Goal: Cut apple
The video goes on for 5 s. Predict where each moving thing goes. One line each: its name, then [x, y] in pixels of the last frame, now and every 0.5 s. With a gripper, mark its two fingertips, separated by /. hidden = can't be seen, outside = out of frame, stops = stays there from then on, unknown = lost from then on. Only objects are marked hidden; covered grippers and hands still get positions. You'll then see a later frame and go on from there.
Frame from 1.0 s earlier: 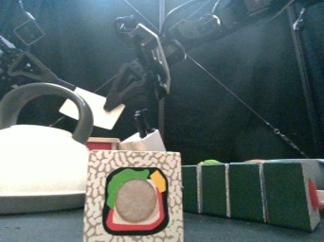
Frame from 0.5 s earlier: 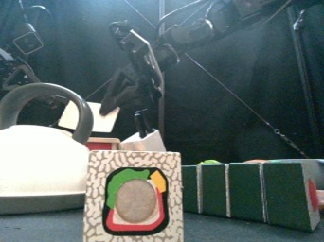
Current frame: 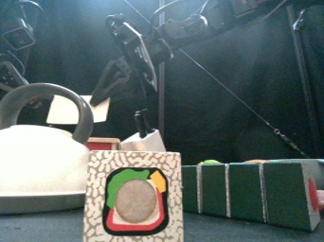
toy cleaver with white blade and black handle: [74, 108] [66, 111] [65, 117] [65, 118] [65, 118] [65, 118] [64, 117] [64, 118] [63, 122] [62, 130] [62, 134]
left gripper: [37, 93]/[34, 98] [32, 93]/[28, 98] [34, 97]/[30, 102] [35, 98]/[31, 103] [36, 98]/[31, 103] [36, 96]/[32, 101] [36, 95]/[32, 100] [36, 96]/[32, 101] [35, 100]/[31, 105] [35, 107]/[31, 112] [34, 113]/[30, 117]
right gripper: [91, 104]/[94, 106] [84, 106]/[88, 109] [83, 111]/[86, 114] [83, 112]/[86, 116] [83, 112]/[86, 116] [82, 112]/[86, 115] [82, 112]/[86, 115] [82, 113]/[85, 116] [82, 118]/[85, 121] [82, 126]/[86, 129] [83, 131]/[87, 134]

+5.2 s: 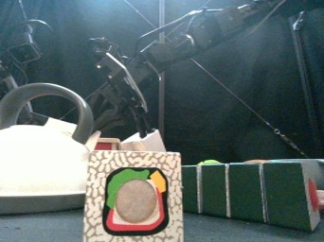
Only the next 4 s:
toy cleaver with white blade and black handle: [62, 135] [66, 136] [68, 138] [65, 141] [65, 142] [64, 146] [69, 142] [73, 124] [79, 116]
left gripper: [33, 114]/[29, 119] [36, 116]/[32, 120] [39, 117]/[35, 121] [37, 120]/[33, 124] [35, 120]/[31, 125] [31, 128]/[27, 132] [38, 122]/[34, 127] [53, 93]/[48, 98] [53, 86]/[49, 90]
right gripper: [84, 132]/[88, 135] [87, 135]/[91, 138] [88, 138]/[92, 141] [86, 141]/[89, 144] [85, 142]/[89, 145] [86, 144]/[89, 147] [90, 142]/[94, 145] [90, 126]/[93, 129] [97, 100]/[102, 107]

